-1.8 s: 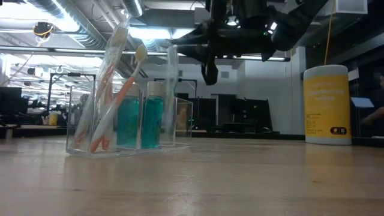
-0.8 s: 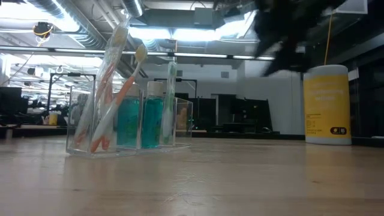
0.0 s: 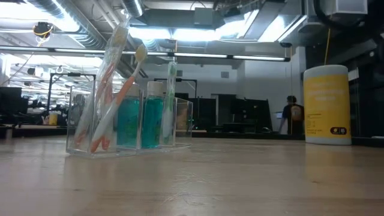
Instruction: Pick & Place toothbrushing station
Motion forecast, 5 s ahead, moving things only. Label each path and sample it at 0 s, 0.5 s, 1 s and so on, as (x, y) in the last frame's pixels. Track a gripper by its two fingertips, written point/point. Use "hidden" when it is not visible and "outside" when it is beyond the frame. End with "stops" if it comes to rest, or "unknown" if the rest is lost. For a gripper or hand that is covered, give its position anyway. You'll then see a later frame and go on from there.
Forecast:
wrapped green toothbrush: hidden hidden hidden hidden (239, 44) (192, 41) (168, 67) (162, 90) (158, 98) (156, 102) (156, 102)
robot's left gripper: outside outside outside outside outside outside outside outside outside outside (32, 5)/outside
robot's right gripper: outside outside outside outside (250, 40)/(250, 40) (183, 15)/(184, 15) (159, 41)/(159, 41) (157, 62)/(157, 62) (156, 58)/(163, 66) (161, 12)/(173, 33) (242, 31)/(248, 59)

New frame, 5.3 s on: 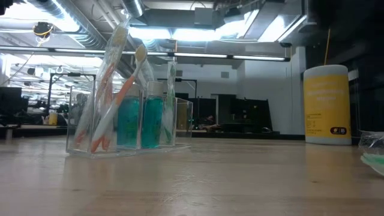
wrapped green toothbrush: (376, 158) (376, 158) (372, 160) (340, 155) (265, 89) (190, 24) (175, 52) (170, 73) (172, 90) (175, 96) (179, 100)
robot's left gripper: (45, 1)/outside (48, 1)/outside outside outside outside outside stops
robot's right gripper: (345, 41)/(364, 79) outside outside (374, 180)/(375, 181) (231, 26)/(231, 26) (195, 11)/(195, 11) (176, 32)/(176, 32) (174, 47)/(174, 47) (175, 67)/(175, 67) (175, 74)/(178, 76) (170, 68)/(184, 78)

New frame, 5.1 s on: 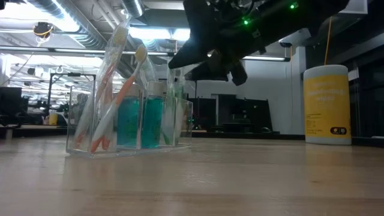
robot's left gripper: outside outside (89, 2)/outside (92, 34)/(89, 27) (97, 64)/(95, 59) (100, 74)/(97, 69) (95, 91)/(94, 84) (95, 91)/(94, 83) (84, 52)/(78, 42) stops
robot's right gripper: (169, 67)/(184, 78) (240, 36)/(247, 56) outside/(281, 10) outside outside outside outside outside outside outside (334, 7)/(312, 28)

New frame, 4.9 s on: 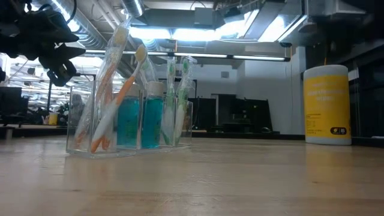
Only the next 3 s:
robot's right gripper: outside/(313, 18) (328, 34)/(309, 46) (321, 44)/(307, 41) stops

